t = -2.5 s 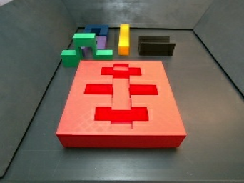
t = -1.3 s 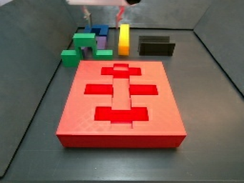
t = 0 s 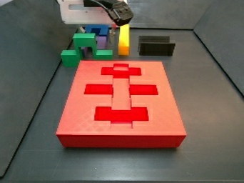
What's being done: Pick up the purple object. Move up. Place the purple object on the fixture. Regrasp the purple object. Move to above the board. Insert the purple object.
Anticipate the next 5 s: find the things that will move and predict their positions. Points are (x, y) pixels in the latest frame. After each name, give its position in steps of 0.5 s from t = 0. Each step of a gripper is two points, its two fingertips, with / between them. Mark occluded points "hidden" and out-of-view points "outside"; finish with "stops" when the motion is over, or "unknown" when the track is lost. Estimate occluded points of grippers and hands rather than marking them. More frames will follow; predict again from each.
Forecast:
purple U-shaped block: (92, 45) (92, 45) (92, 45) (92, 45) (90, 45) (87, 44) (87, 44) (83, 44) (82, 32) (85, 29) (98, 20)
gripper: (110, 42)/(86, 42) (109, 46)/(86, 46) (110, 47)/(87, 47) (110, 50)/(87, 50) (109, 53)/(87, 52) (102, 52)/(92, 51) (102, 51)/(92, 51) (99, 52)/(89, 52) (98, 41)/(88, 41) (98, 39)/(87, 39) (114, 25)/(102, 25)

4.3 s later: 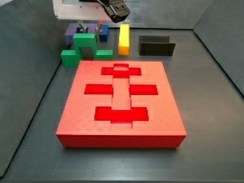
purple U-shaped block: (81, 32) (91, 25) (109, 13) (120, 11) (131, 10) (140, 12) (147, 18) (154, 23) (158, 30) (163, 36) (162, 37)
gripper: (97, 39)/(86, 39) (106, 32)/(95, 32) (126, 14)/(115, 15) (140, 8)/(128, 10) (152, 7)/(140, 9) (159, 5)/(147, 8) (166, 11)/(154, 13) (171, 20)/(160, 20) (176, 27)/(164, 28) (181, 33)/(170, 34) (181, 35)/(170, 36)

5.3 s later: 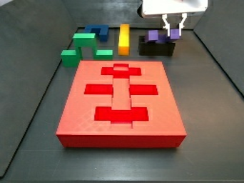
gripper: (180, 35)/(168, 36) (190, 27)/(164, 30) (192, 16)/(165, 22) (196, 17)/(167, 22) (199, 14)/(170, 16) (194, 16)/(167, 15) (192, 14)/(166, 15) (187, 28)/(162, 30) (185, 31)/(161, 34) (184, 37)/(160, 40) (185, 36)/(162, 38)

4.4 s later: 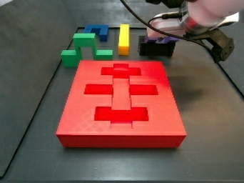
purple U-shaped block: (162, 38) (162, 38) (163, 37) (163, 37) (163, 36) (163, 32) (168, 11) hidden hidden hidden hidden
gripper: (184, 36)/(160, 39) (184, 37)/(161, 40) (180, 38)/(166, 39) (180, 36)/(169, 37) (179, 36)/(169, 37) (178, 37)/(167, 38) outside outside outside outside outside

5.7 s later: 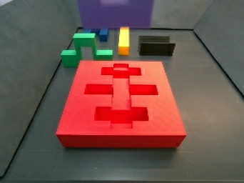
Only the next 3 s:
purple U-shaped block: (115, 1) (121, 27) (127, 54) (132, 74) (129, 87) (121, 94) (118, 99)
gripper: outside (165, 4)/(132, 6) (168, 39)/(137, 41) (174, 59)/(146, 61) (163, 80)/(139, 81) (152, 88)/(129, 89) (149, 92)/(127, 93)

